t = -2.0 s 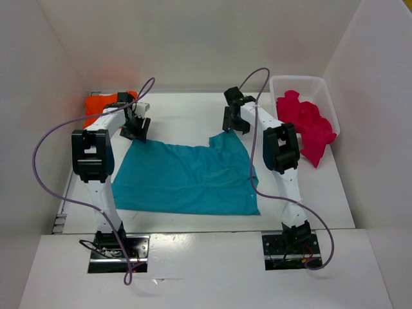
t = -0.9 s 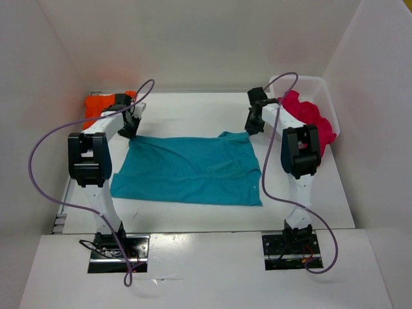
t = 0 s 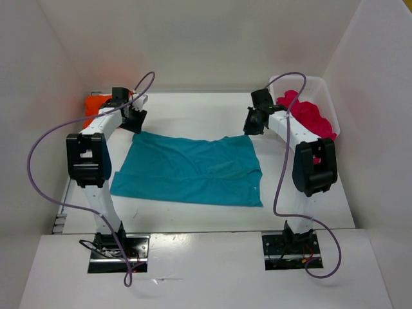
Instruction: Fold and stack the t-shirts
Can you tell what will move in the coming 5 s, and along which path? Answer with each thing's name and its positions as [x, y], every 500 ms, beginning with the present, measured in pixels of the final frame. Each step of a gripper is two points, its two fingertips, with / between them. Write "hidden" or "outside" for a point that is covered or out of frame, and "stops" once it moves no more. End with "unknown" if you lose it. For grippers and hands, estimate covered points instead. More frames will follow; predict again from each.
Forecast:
teal t-shirt: [189, 170] [189, 170] [189, 170] [189, 169] [189, 175] [185, 171] [185, 175] [185, 178] [185, 178] [185, 178] [178, 169]
robot's left gripper: [130, 128]/[141, 132] [141, 129]/[144, 130] [136, 132]/[145, 135] [142, 135]/[142, 135] [131, 145]/[131, 145] [128, 140]/[128, 140] [129, 164]/[129, 164] [117, 169]/[127, 173] [121, 170]/[127, 171] [127, 173]/[127, 173] [120, 131]/[120, 131]
robot's right gripper: [246, 133]/[246, 133] [242, 136]/[242, 136] [242, 135]/[242, 135] [243, 134]/[243, 134] [250, 152]/[250, 152] [247, 147]/[247, 147] [245, 166]/[245, 166] [243, 169]/[243, 169] [242, 170]/[242, 170] [243, 169]/[243, 169] [241, 143]/[241, 143]

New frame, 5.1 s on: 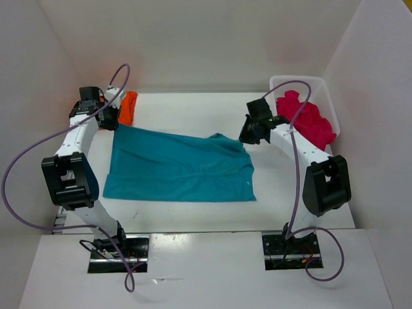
teal t-shirt: [177, 167] [180, 177] [178, 178] stops
robot's left gripper: [118, 126]/[118, 126] [115, 163]/[115, 163] [114, 169]/[114, 169] [110, 167]/[111, 167] [95, 163]/[109, 169] [87, 151]/[104, 157] [142, 134]/[154, 147] [185, 154]/[191, 169] [179, 159]/[186, 174] [177, 157]/[185, 172] [149, 146]/[161, 158]
robot's right gripper: [241, 140]/[241, 140] [245, 168]/[245, 168] [241, 172]/[241, 172] [231, 165]/[239, 168] [216, 153]/[216, 153] [213, 174]/[213, 174] [214, 178]/[214, 178] [232, 181]/[238, 184] [230, 186]/[235, 188] [232, 184]/[232, 184] [229, 188]/[243, 195]

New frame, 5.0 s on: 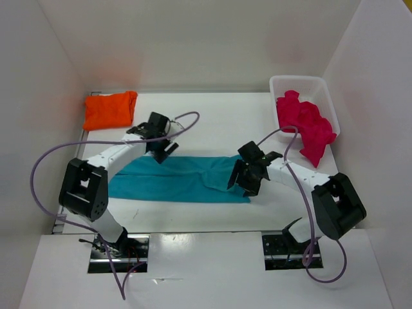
robot's left gripper: [149, 145]/[161, 158] [89, 145]/[108, 150] [93, 146]/[112, 153] [109, 163]/[119, 173] [108, 158]/[118, 167] [108, 155]/[118, 164] [112, 157]/[121, 167] [117, 166]/[121, 172] [115, 149]/[115, 149] [115, 174]/[115, 174] [114, 174]/[114, 174]
robot's right gripper: [229, 188]/[243, 195] [236, 193]/[253, 205] [234, 194]/[249, 204] [235, 163]/[250, 172] [236, 156]/[246, 160] [233, 156]/[241, 159] [236, 155]/[236, 155] [238, 142]/[238, 142] [238, 143]/[238, 143] [237, 147]/[237, 147] [234, 143]/[244, 148]

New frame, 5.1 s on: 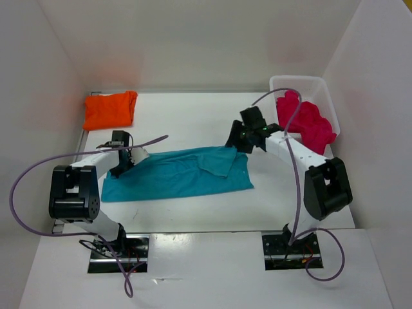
teal t-shirt: [178, 174] [178, 174] [178, 174] [178, 174] [177, 176] [176, 179] [176, 179] [176, 179] [177, 171] [177, 161] [178, 152]
robot's left gripper: [113, 173]/[113, 173] [114, 172]/[114, 172] [114, 173]/[114, 173] [114, 173]/[114, 173] [111, 171]/[111, 171] [108, 168]/[113, 176] [95, 145]/[109, 156] [103, 152]/[117, 162] [92, 158]/[108, 166] [94, 163]/[110, 171] [113, 165]/[128, 173]
robot's right gripper: [226, 147]/[236, 150] [215, 172]/[229, 174] [219, 175]/[227, 177] [225, 175]/[225, 175] [236, 178]/[236, 178] [233, 183]/[241, 186] [236, 189]/[250, 197] [241, 199]/[248, 203] [244, 171]/[244, 171] [233, 107]/[247, 110] [222, 122]/[242, 122]

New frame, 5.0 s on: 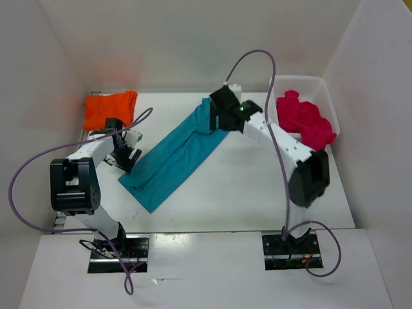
teal t-shirt: [178, 152] [178, 152] [178, 152] [178, 153] [181, 159] [194, 167] stops
robot's left gripper: [113, 165]/[129, 173] [112, 166]/[129, 168] [112, 164]/[129, 166] [105, 160]/[123, 162] [107, 160]/[123, 162] [143, 144]/[154, 160] [150, 159]/[147, 181] [155, 195]/[142, 204] [167, 209]/[152, 215] [169, 208]/[159, 212] [171, 209]/[166, 210]
robot's right gripper: [218, 126]/[238, 126] [165, 191]/[180, 188] [150, 202]/[168, 198] [145, 202]/[155, 200] [176, 211]/[176, 211] [208, 216]/[212, 217] [214, 210]/[226, 213] [206, 220]/[217, 223] [202, 223]/[214, 226] [202, 226]/[213, 230] [199, 227]/[211, 231]

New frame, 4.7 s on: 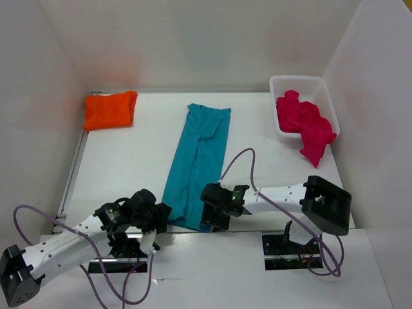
teal t-shirt: [196, 167] [196, 167] [200, 165] [204, 164] [204, 164] [204, 164] [204, 164] [202, 166] [201, 165] [202, 155] [202, 148]
robot's left gripper: [172, 211]/[164, 213] [166, 210]/[159, 213] [168, 206]/[160, 208] [186, 213]/[172, 215] [189, 223]/[176, 224] [192, 219]/[185, 221] [189, 220]/[188, 220] [186, 216]/[186, 216] [177, 217]/[177, 217] [177, 158]/[177, 158] [186, 144]/[186, 144]
robot's right gripper: [201, 227]/[212, 230] [197, 227]/[209, 230] [213, 219]/[213, 219] [225, 214]/[237, 219] [225, 213]/[237, 219] [226, 214]/[237, 219] [227, 216]/[228, 216] [219, 222]/[219, 222] [211, 223]/[211, 223] [215, 175]/[215, 175] [217, 153]/[217, 153]

